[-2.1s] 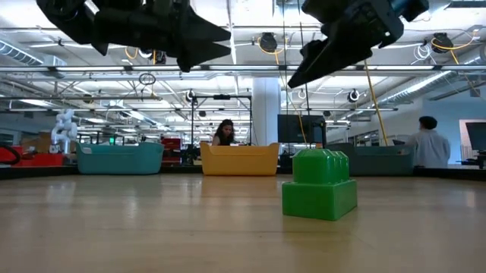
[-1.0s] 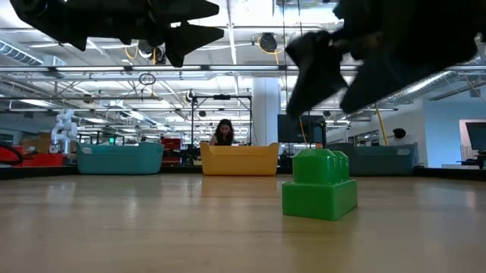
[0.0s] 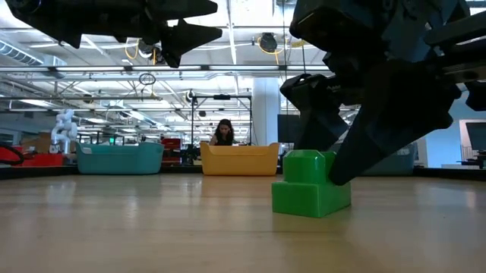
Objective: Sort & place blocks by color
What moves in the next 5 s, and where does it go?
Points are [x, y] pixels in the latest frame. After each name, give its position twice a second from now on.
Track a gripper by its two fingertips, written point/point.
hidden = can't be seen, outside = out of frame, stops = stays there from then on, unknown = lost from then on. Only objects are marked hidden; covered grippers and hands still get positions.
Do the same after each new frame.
green toy block: [311, 184] [316, 172] [320, 158] [328, 135] [336, 111] [341, 130] [345, 145] hidden hidden hidden hidden
robot's left gripper: [222, 32]/[217, 8] [222, 33]/[217, 9] [222, 33]/[217, 9] [222, 31]/[217, 6] [222, 31]/[217, 7] [222, 33]/[217, 11] [222, 38]/[219, 17] [222, 40]/[219, 18] [222, 41]/[220, 20] [224, 55]/[226, 39] [227, 56]/[230, 41]
robot's right gripper: [330, 151]/[296, 150] [327, 156]/[309, 154] [331, 133]/[318, 129] [332, 103]/[331, 101] [339, 107]/[342, 104] [350, 137]/[353, 134] [348, 141]/[352, 138] [349, 142]/[355, 135] [324, 120]/[329, 121] [306, 88]/[308, 93] [294, 86]/[295, 92]

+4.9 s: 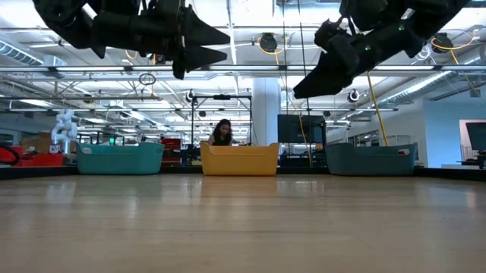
robot's left gripper: [227, 55]/[230, 40] [227, 59]/[230, 44] [229, 49]/[229, 33] [222, 61]/[224, 50] [220, 51]/[220, 46] [210, 45]/[210, 40] [162, 64]/[160, 58] [143, 89]/[143, 88] [134, 95]/[134, 95] [122, 87]/[122, 87] [124, 87]/[124, 87]
robot's right gripper: [296, 90]/[298, 95] [293, 77]/[292, 84] [292, 59]/[288, 70] [304, 71]/[300, 82] [328, 64]/[324, 76] [345, 67]/[339, 79] [362, 69]/[355, 81] [364, 81]/[363, 82] [365, 86]/[365, 86] [376, 81]/[376, 81] [378, 88]/[378, 88]

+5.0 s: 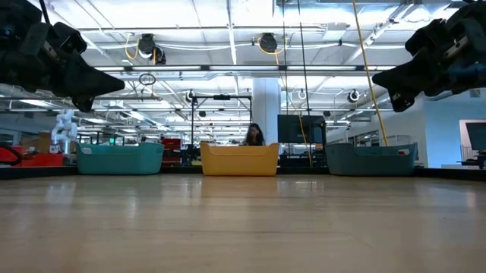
robot's left gripper: [124, 87]/[124, 87] [124, 87]/[124, 87] [122, 85]/[122, 85] [119, 88]/[119, 88] [115, 77]/[115, 77] [113, 85]/[112, 85] stops
robot's right gripper: [378, 88]/[378, 88] [380, 92]/[380, 92] [380, 85]/[380, 85] [385, 76]/[385, 76] [391, 70]/[391, 70] [396, 74]/[396, 74] stops

